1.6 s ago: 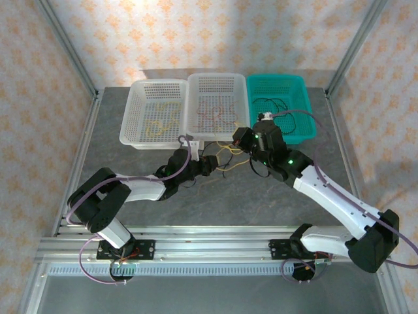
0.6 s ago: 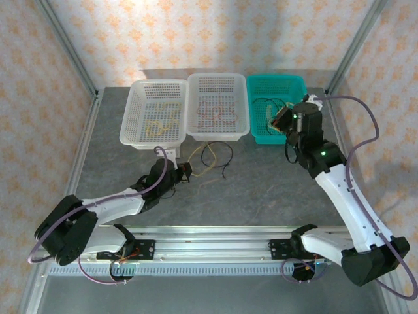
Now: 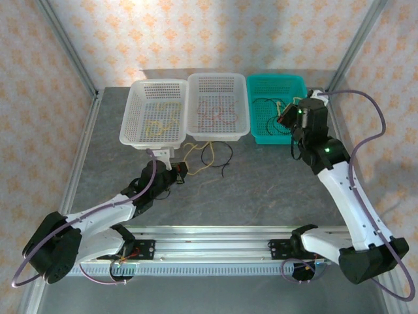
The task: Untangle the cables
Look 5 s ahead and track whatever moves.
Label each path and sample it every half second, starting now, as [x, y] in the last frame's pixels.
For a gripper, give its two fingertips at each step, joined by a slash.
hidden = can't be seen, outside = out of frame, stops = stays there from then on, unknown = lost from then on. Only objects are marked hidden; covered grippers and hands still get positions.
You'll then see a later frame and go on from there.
yellow cable: [198, 158] [184, 140] [171, 123] [157, 106] [159, 115] [162, 118] stops
yellow cable: [285, 109] [264, 116] [243, 123] [222, 130] [226, 130] [236, 122] [240, 121] [248, 118] [229, 123] [221, 116] [220, 116]
robot's left gripper: [186, 163]/[186, 163] [179, 152]/[180, 152] [150, 124]/[150, 124] [145, 111]/[145, 111] [147, 107]/[147, 107] [146, 112]/[152, 111] [137, 112]/[151, 107] [168, 122]/[181, 121] [190, 124]/[202, 128] [194, 122]/[203, 125] [201, 121]/[207, 123]
robot's right gripper: [291, 108]/[291, 108] [265, 111]/[265, 111] [241, 113]/[241, 113] [226, 129]/[226, 129] [230, 128]/[230, 128] [240, 125]/[240, 125] [244, 124]/[244, 124] [253, 117]/[253, 117] [240, 119]/[240, 119] [236, 112]/[236, 112] [236, 111]/[236, 111]

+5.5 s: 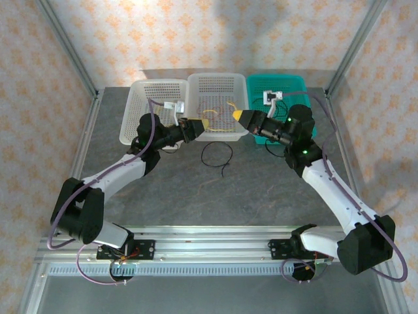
yellow cable: [219, 118] [203, 112] [187, 106] [174, 102] [165, 100] [165, 112] stops
robot's left gripper: [205, 120]/[208, 121] [207, 120]/[207, 120] [195, 111]/[195, 111] [155, 99]/[155, 99] [156, 99]/[156, 99] [155, 106]/[155, 106] [140, 118]/[153, 108] [155, 123]/[172, 118] [174, 159]/[192, 156] [174, 165]/[190, 161] [173, 165]/[189, 161]
robot's right gripper: [235, 114]/[235, 114] [235, 116]/[235, 116] [246, 109]/[256, 110] [235, 123]/[249, 122] [235, 127]/[249, 126] [236, 127]/[249, 126] [234, 130]/[247, 129] [230, 155]/[238, 154] [227, 167]/[236, 169] [221, 175]/[230, 177] [225, 176]/[225, 176]

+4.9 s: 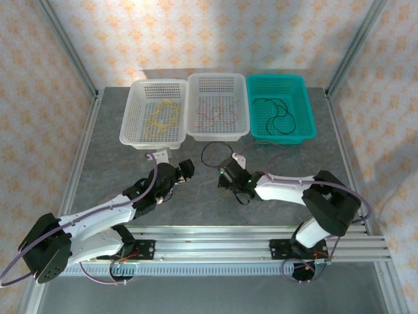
black cable: [217, 156] [221, 158] [242, 145] [265, 129] [282, 110] [279, 101] [276, 104] [271, 113] [269, 117] stops
robot's left gripper: [173, 165]/[189, 161] [183, 156]/[200, 154] [196, 150]/[213, 149] [208, 135]/[228, 136] [216, 114]/[239, 117] [219, 107]/[241, 110] [225, 104]/[247, 107] [227, 109]/[248, 112] [230, 110]/[251, 113] [212, 122]/[234, 126] [168, 143]/[192, 142]
robot's right gripper: [224, 177]/[226, 178] [233, 164]/[233, 164] [249, 144]/[249, 144] [272, 119]/[272, 119] [285, 94]/[285, 94] [285, 67]/[285, 67] [284, 76]/[284, 76] [271, 96]/[271, 96] [264, 106]/[275, 109] [267, 111]/[288, 116] [273, 128]/[295, 136]

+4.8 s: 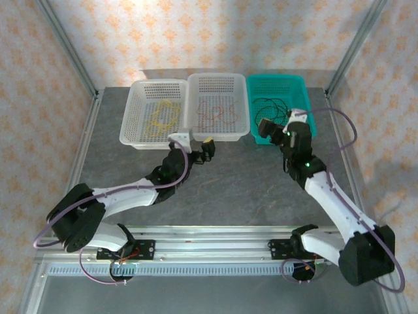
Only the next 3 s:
robot's left gripper: [187, 136]/[210, 138] [137, 146]/[162, 141] [107, 154]/[131, 144] [108, 155]/[132, 148] [115, 147]/[138, 142] stops
robot's right gripper: [266, 120]/[289, 126] [283, 133]/[305, 144] [294, 143]/[316, 155] [288, 141]/[311, 149] stops

